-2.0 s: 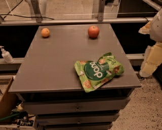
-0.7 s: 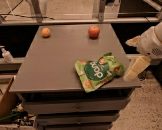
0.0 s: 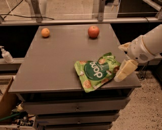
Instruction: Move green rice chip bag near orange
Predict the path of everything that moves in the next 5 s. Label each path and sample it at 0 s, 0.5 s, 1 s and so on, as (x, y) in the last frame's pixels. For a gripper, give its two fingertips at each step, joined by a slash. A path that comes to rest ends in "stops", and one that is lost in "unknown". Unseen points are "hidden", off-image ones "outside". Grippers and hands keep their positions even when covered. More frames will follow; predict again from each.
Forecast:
green rice chip bag: (98, 72) (98, 72) (96, 73) (95, 73) (95, 71) (94, 67) (93, 64) (88, 54) (83, 46) (77, 43) (73, 41)
robot gripper: (116, 80)/(119, 47) (112, 81)/(116, 53) (108, 77)/(113, 57) (108, 74)/(111, 60) (107, 68)/(110, 60) (106, 63)/(109, 57) (105, 59)/(107, 54) (100, 50)/(102, 45) (93, 43)/(96, 39) (87, 40)/(90, 37) (82, 38)/(84, 35)

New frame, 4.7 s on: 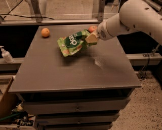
green rice chip bag: (76, 42) (72, 40) (67, 40) (61, 41) (55, 42) (51, 41) (51, 41) (52, 40) (55, 40) stops
robot gripper: (85, 40)/(88, 36) (80, 38)/(83, 34) (75, 37)/(77, 34) (69, 38)/(71, 34) (62, 39)/(64, 35) (58, 39)/(60, 36) (58, 39)/(60, 35) (59, 39)/(61, 34) (60, 39)/(63, 33) (62, 43)/(66, 32) (63, 47)/(70, 31)

